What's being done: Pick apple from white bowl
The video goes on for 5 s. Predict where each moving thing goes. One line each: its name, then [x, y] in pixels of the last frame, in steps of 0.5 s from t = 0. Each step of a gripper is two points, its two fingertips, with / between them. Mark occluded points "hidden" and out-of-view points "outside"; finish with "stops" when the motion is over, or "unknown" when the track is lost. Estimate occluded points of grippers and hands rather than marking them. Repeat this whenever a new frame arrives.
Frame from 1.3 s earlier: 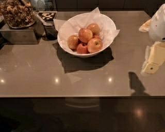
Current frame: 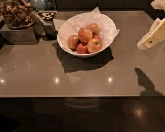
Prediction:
robot gripper: [140, 47]/[152, 4] [128, 44]/[144, 7] [117, 42]/[135, 10] [90, 41]/[111, 12] [89, 42]/[110, 15] [87, 43]/[107, 18] [85, 44]/[103, 21] [84, 45]/[100, 24] [85, 47]/[101, 27] [85, 49]/[101, 29] [83, 51]/[100, 31]

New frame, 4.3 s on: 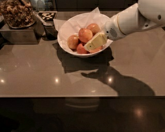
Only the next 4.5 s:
red-yellow apple: [95, 46] [95, 46] [95, 46] [95, 46] [95, 46] [95, 46] [95, 46] [94, 46] [92, 46] [90, 47]
robot gripper: [86, 48]/[102, 28] [84, 50]/[100, 30] [82, 52]/[99, 32] [82, 52]/[98, 33] [86, 52]/[100, 33] [88, 51]/[101, 34] [88, 50]/[99, 35] [87, 49]/[97, 37] [84, 51]/[94, 39] [82, 52]/[93, 39]

